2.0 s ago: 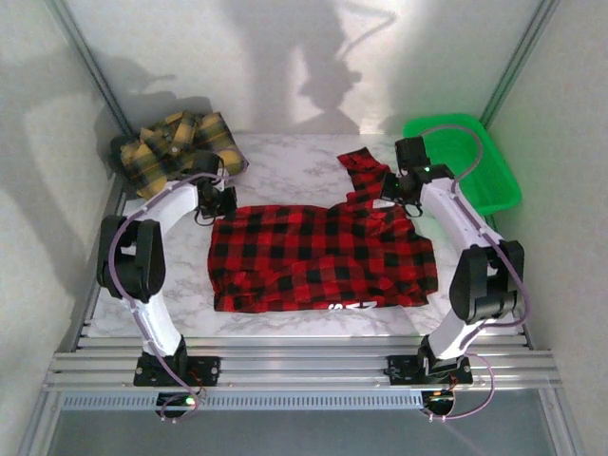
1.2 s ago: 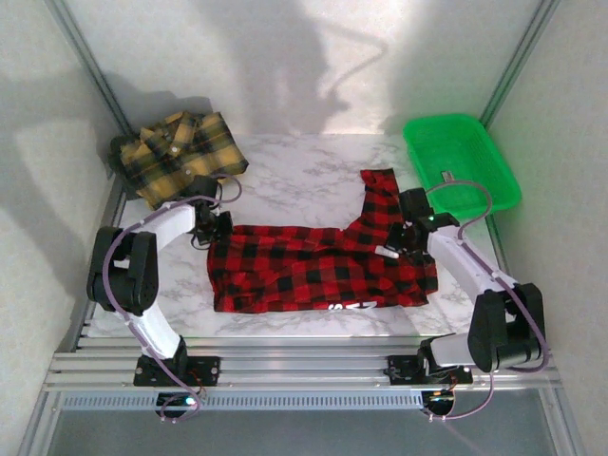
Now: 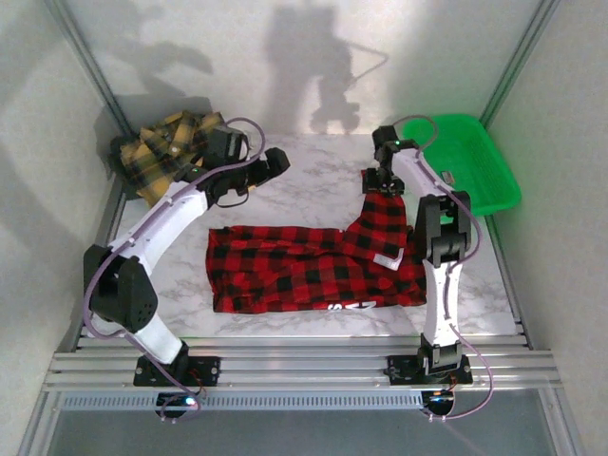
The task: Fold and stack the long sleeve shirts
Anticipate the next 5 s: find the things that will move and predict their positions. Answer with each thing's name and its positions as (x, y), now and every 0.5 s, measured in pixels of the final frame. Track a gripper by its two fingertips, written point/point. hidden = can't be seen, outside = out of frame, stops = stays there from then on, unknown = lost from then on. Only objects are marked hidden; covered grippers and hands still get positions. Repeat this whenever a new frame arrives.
robot's left gripper: (259, 179)/(285, 163) (256, 193)/(282, 178) (253, 195)/(280, 180) (252, 196)/(280, 182) (253, 201)/(280, 187) (255, 201)/(282, 187) (256, 201)/(282, 187) (256, 199)/(282, 185) (264, 200)/(289, 187) (275, 222)/(300, 212) (252, 237)/(279, 222)
robot's right gripper: (370, 191)/(390, 192) (364, 180)/(381, 179) (368, 180)/(375, 180) (370, 179)/(379, 180) (370, 178)/(382, 180) (371, 175)/(383, 177) (375, 172)/(381, 174) (382, 155)/(382, 155) (374, 174)/(374, 174) (340, 254)/(340, 254) (303, 273)/(317, 286)

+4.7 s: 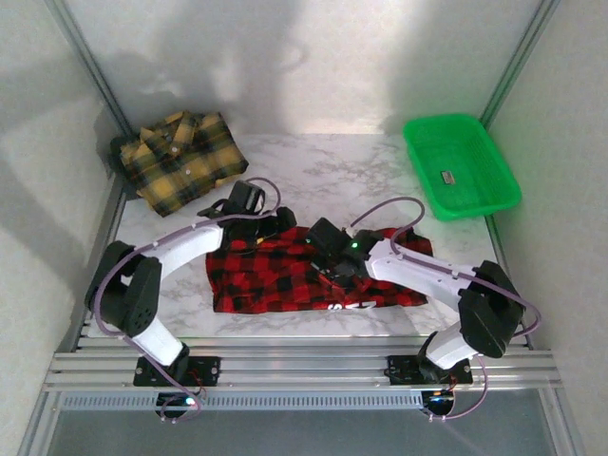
red and black plaid shirt: (320, 269) (320, 269) (320, 270) (318, 270) (314, 269) (313, 265) (317, 257) (321, 248) stops
robot's left gripper: (267, 235)/(292, 223) (248, 237)/(275, 221) (322, 253)/(346, 247) (309, 285)/(320, 283) (262, 298)/(280, 289) (277, 244)/(294, 235) (305, 198)/(330, 190) (300, 245)/(321, 247) (304, 253)/(307, 253) (266, 290)/(275, 287) (265, 296)/(287, 278)
robot's right gripper: (325, 268)/(325, 268) (303, 268)/(323, 283) (364, 262)/(366, 263) (371, 267)/(372, 268) (371, 261)/(371, 262) (403, 247)/(403, 247) (406, 219)/(408, 221) (391, 238)/(394, 240) (373, 252)/(375, 253) (376, 253)/(379, 255) (371, 231)/(385, 240)

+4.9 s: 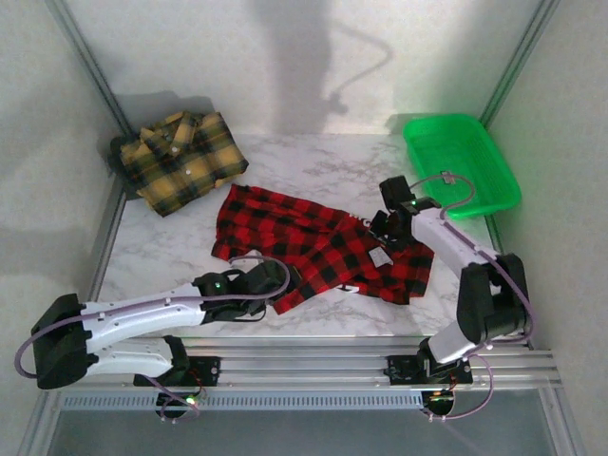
red and black plaid shirt: (320, 250) (321, 248) (321, 247) (321, 246) (322, 246) (323, 245) (326, 247) (330, 252) (332, 253) stops
robot's left gripper: (266, 294)/(292, 276) (271, 296)/(285, 285) (284, 226)/(284, 226) (259, 193)/(259, 193) (266, 199)/(266, 199) (266, 202)/(266, 202) (259, 194)/(259, 194) (261, 207)/(261, 207) (267, 200)/(267, 200) (264, 199)/(273, 199) (290, 170)/(297, 169)
robot's right gripper: (373, 237)/(382, 243) (370, 232)/(397, 244) (373, 239)/(402, 252) (373, 240)/(400, 253) (373, 244)/(395, 255) (379, 245)/(382, 247) (402, 244)/(402, 245) (401, 249)/(408, 267) (403, 232)/(415, 249) (396, 242)/(411, 259) (394, 251)/(403, 260)

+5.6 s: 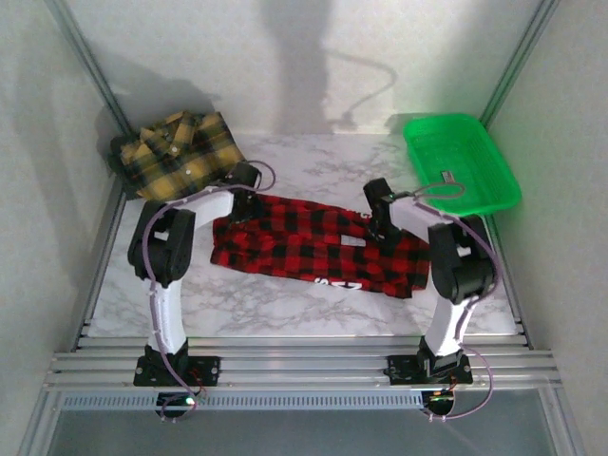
red and black plaid shirt: (318, 247) (299, 233) (300, 229) (301, 226) (302, 224) (308, 226) (318, 225) (322, 211) (322, 200) (322, 199) (322, 194)
robot's left gripper: (249, 217)/(256, 215) (249, 264)/(260, 259) (261, 231)/(288, 216) (226, 279)/(256, 267) (230, 281)/(251, 273) (252, 279)/(255, 278) (282, 278)/(283, 278) (285, 225)/(286, 225) (294, 196)/(294, 196) (294, 193)/(302, 189) (261, 152)/(287, 132)
robot's right gripper: (380, 237)/(386, 243) (323, 157)/(331, 169) (317, 143)/(335, 158) (308, 296)/(332, 307) (294, 288)/(314, 300) (319, 293)/(321, 294) (333, 292)/(334, 292) (349, 242)/(349, 242) (362, 221)/(362, 221) (361, 214)/(362, 214) (370, 159)/(384, 169)

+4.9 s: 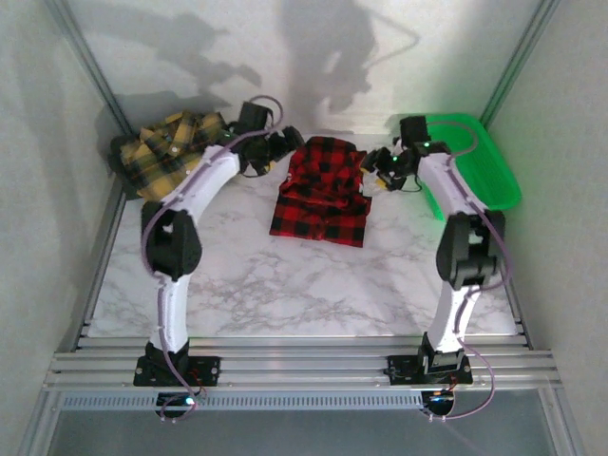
red and black plaid shirt: (322, 194) (322, 194) (322, 194) (322, 194) (310, 208) (294, 225) (280, 241) (271, 251) (263, 258) stops
robot's left gripper: (275, 162)/(300, 144) (265, 245)/(290, 228) (285, 259)/(306, 239) (309, 251)/(322, 226) (325, 235)/(328, 213) (309, 242)/(309, 242) (260, 275)/(260, 275) (252, 263)/(252, 263) (248, 237)/(248, 237) (260, 238)/(260, 238) (287, 245)/(299, 244)
robot's right gripper: (364, 170)/(376, 181) (330, 231)/(330, 232) (325, 201)/(325, 201) (325, 159)/(342, 165) (348, 206)/(368, 210) (350, 205)/(372, 209) (295, 242)/(307, 242) (276, 249)/(278, 250) (251, 271)/(253, 272) (283, 234)/(287, 236) (333, 220)/(340, 225)

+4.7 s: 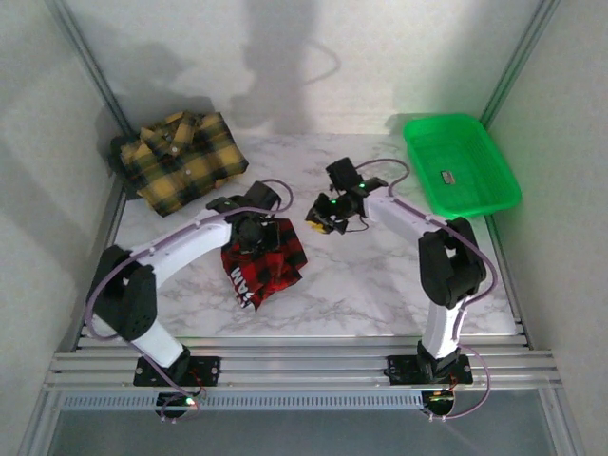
red and black plaid shirt: (263, 260) (270, 256) (264, 253) (259, 250) (261, 250) (264, 250) (271, 253) (254, 244) (208, 206) (229, 220) (268, 247)
robot's left gripper: (271, 246)/(271, 246) (284, 228)/(315, 221) (243, 180)/(253, 174) (232, 229)/(239, 224) (202, 226)/(226, 205) (215, 253)/(237, 234) (228, 257)/(236, 250) (220, 233)/(221, 233) (187, 189)/(188, 189) (211, 189)/(212, 189) (313, 248)/(314, 248)
robot's right gripper: (309, 224)/(313, 227) (340, 231)/(353, 239) (278, 271)/(285, 273) (286, 258)/(289, 259) (292, 245)/(310, 246) (282, 243)/(306, 243) (276, 255)/(299, 255) (286, 255)/(314, 255) (319, 237)/(354, 239) (342, 248)/(378, 251) (380, 267)/(415, 275)

